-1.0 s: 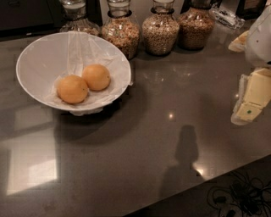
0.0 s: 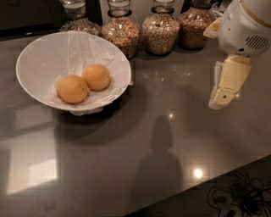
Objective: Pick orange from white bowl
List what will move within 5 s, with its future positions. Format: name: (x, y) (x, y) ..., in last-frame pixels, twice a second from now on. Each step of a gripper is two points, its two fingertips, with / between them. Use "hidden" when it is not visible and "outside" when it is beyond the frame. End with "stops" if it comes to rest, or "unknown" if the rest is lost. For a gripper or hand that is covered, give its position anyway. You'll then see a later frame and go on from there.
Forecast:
robot gripper: (213, 106)/(205, 34) (187, 91)/(177, 19) (177, 87)/(167, 15) (169, 83)/(160, 13) (151, 73)/(143, 8) (138, 69)/(129, 4) (136, 71)/(128, 6) (126, 75)/(116, 23) (116, 79)/(105, 39) (108, 83)/(97, 45) (106, 86)/(95, 50)

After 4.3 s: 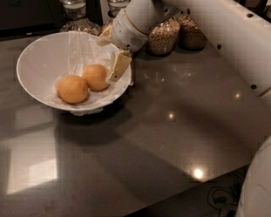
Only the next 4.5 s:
orange: (96, 77) (96, 77) (96, 77) (96, 77) (96, 77) (96, 77) (96, 77) (96, 76) (95, 71) (93, 72)
robot gripper: (109, 82)/(97, 44) (106, 85)/(95, 48) (104, 88)/(93, 53) (102, 89)/(92, 57) (100, 89)/(91, 60) (98, 89)/(90, 63) (97, 89)/(90, 65) (98, 88)/(90, 63) (98, 84)/(89, 58) (98, 86)/(86, 58)

